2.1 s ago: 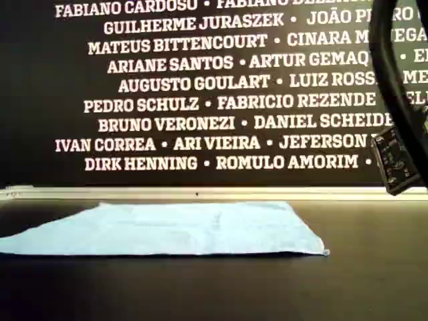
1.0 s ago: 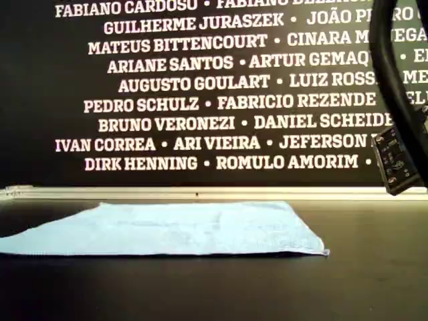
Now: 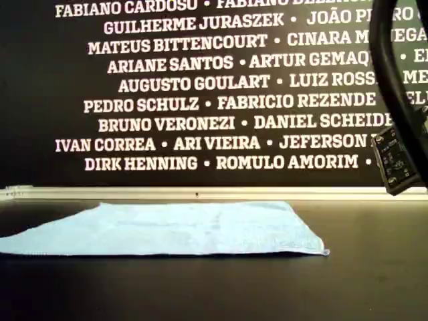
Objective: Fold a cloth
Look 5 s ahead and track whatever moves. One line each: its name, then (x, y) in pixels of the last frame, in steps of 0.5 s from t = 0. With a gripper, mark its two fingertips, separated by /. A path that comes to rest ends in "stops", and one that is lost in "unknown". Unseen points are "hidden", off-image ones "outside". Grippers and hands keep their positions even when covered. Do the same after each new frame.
left gripper: outside outside outside outside outside outside outside outside (1, 248)/(19, 226) (1, 245)/(8, 236) outside
right gripper: outside (409, 138)/(404, 120) (366, 123)/(362, 102) (364, 128)/(360, 106) (351, 203)/(345, 180) (309, 254)/(301, 230) (301, 255)/(295, 229) (298, 250)/(288, 226) (296, 249)/(288, 228) (297, 247)/(293, 237) (305, 232)/(301, 223)

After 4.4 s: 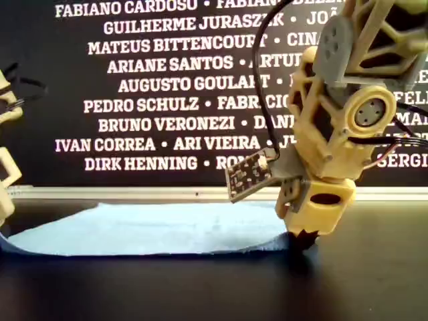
light blue cloth: (175, 229) (171, 227) (167, 224) (167, 216) (173, 209) (178, 206) (180, 204) (180, 203) (180, 205) (180, 212) (180, 217)
left gripper: (1, 245)/(8, 236) outside outside (58, 183)/(63, 178) (73, 184)/(79, 179) (82, 192)/(87, 189) (89, 191)/(93, 188) (80, 193)/(85, 190) (78, 187)/(84, 183) (62, 162)/(71, 154) (49, 141)/(60, 130)
right gripper: (296, 250)/(292, 240) (303, 235)/(299, 226) (311, 219)/(307, 212) (294, 203)/(291, 197) (283, 191)/(281, 185) (282, 185)/(279, 180) (281, 185)/(278, 180) (279, 181)/(276, 176) (281, 174)/(278, 169) (293, 142)/(289, 133) (302, 117)/(298, 104)

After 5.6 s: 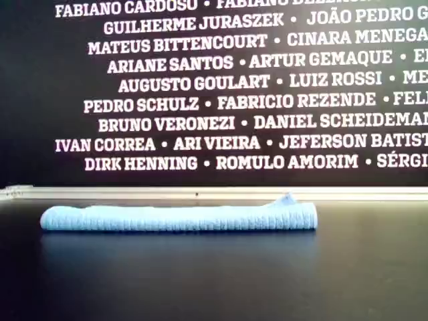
left gripper: outside outside outside outside outside (21, 244)/(44, 203) (45, 237)/(62, 199) (71, 231)/(83, 194) (78, 229)/(89, 196) (78, 229)/(87, 205) (76, 229)/(82, 216)
right gripper: outside outside (413, 138)/(408, 118) (383, 178)/(377, 154) (338, 225)/(332, 201) (323, 225)/(316, 200) (316, 233)/(308, 203) (307, 233)/(298, 203) (302, 230)/(294, 205) (302, 231)/(296, 214) (303, 231)/(299, 220)

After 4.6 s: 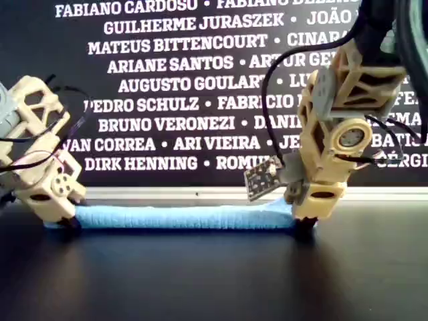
light blue cloth: (181, 217) (181, 217) (178, 215) (173, 215) (171, 225) (169, 236) (170, 241) (173, 245) stops
left gripper: (78, 229)/(87, 207) (76, 229)/(81, 218) (53, 222)/(59, 216) (31, 216)/(38, 211) outside outside outside outside outside outside outside
right gripper: (302, 231)/(296, 215) (303, 231)/(300, 221) (315, 219)/(311, 211) (328, 208)/(324, 200) (340, 213)/(335, 203) (353, 218)/(346, 205) (358, 168)/(352, 154) (362, 105)/(357, 89) (365, 145)/(360, 123) (366, 195)/(355, 165) (364, 263)/(344, 226)

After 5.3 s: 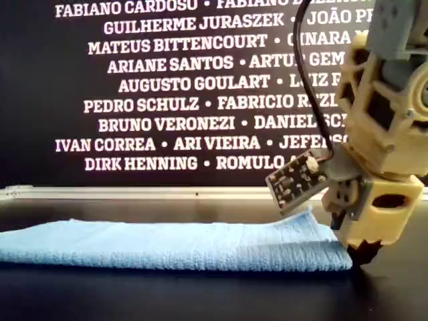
light blue cloth: (173, 245) (169, 246) (172, 247) (172, 247) (172, 247) (172, 247) (174, 249) (171, 243) (149, 235) (115, 226) (98, 229)
right gripper: (355, 265)/(334, 229) (334, 276)/(314, 237) (381, 272)/(350, 236) (355, 273)/(327, 238) (329, 275)/(303, 240) (314, 274)/(294, 235) (320, 273)/(313, 258) (286, 231)/(281, 222) (205, 187)/(201, 180) (101, 150)/(96, 143) (52, 170)/(46, 163)

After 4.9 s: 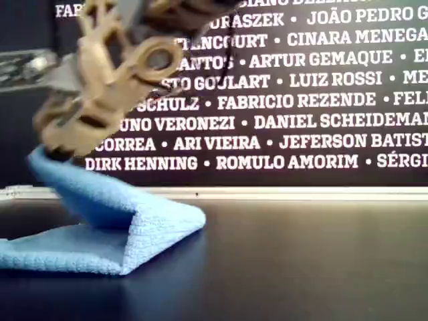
light blue cloth: (99, 226) (92, 239) (87, 241) stops
right gripper: (55, 160)/(49, 154) (40, 210)/(35, 202) (43, 173)/(32, 149) (242, 129)/(227, 107) (361, 104)/(344, 82) (424, 117)/(415, 96) outside outside outside outside outside

